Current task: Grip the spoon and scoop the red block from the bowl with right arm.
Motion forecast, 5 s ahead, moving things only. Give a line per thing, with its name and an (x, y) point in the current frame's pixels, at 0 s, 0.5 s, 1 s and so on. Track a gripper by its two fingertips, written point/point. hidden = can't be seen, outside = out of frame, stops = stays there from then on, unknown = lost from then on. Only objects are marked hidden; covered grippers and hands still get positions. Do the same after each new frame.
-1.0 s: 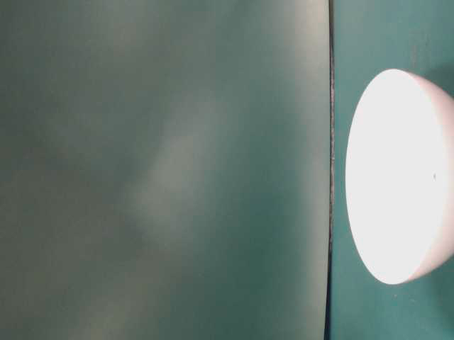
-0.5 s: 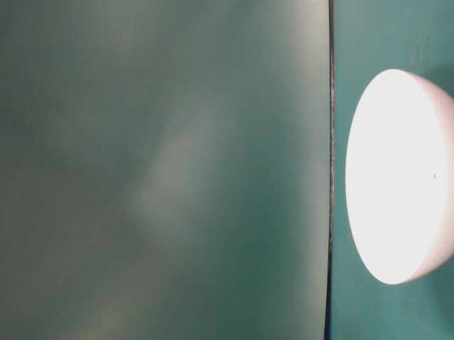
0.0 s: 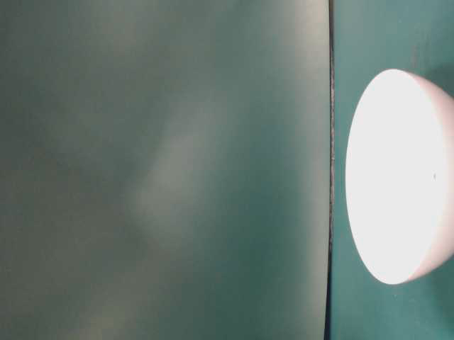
red plastic spoon: hidden hidden hidden hidden hidden hidden hidden (312, 64) (293, 107) (307, 130) (352, 117)
robot's right gripper: outside outside outside outside outside outside outside outside (234, 9)/(262, 26) (255, 87)/(279, 84) (310, 73)/(309, 69)

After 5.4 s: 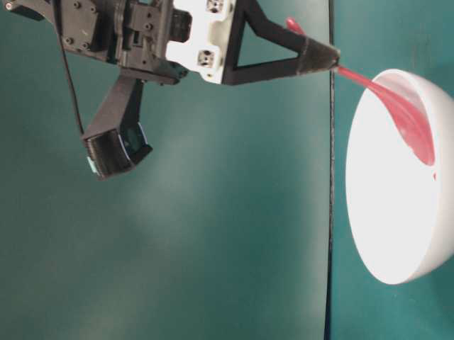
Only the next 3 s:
red plastic spoon: (389, 106) (402, 138) (390, 202) (364, 198) (290, 177) (149, 159) (148, 157)
red block: (441, 177) (435, 208) (408, 256) (377, 251) (294, 223) (147, 205) (146, 204)
white bowl: (403, 176) (403, 176) (402, 189) (402, 183) (402, 176) stops
robot's right gripper: (337, 66)/(328, 66) (357, 97)/(345, 95) (340, 169)/(331, 157) (330, 165)/(324, 153) (244, 117)/(254, 112) (101, 85)/(133, 88) (105, 86)/(135, 89)

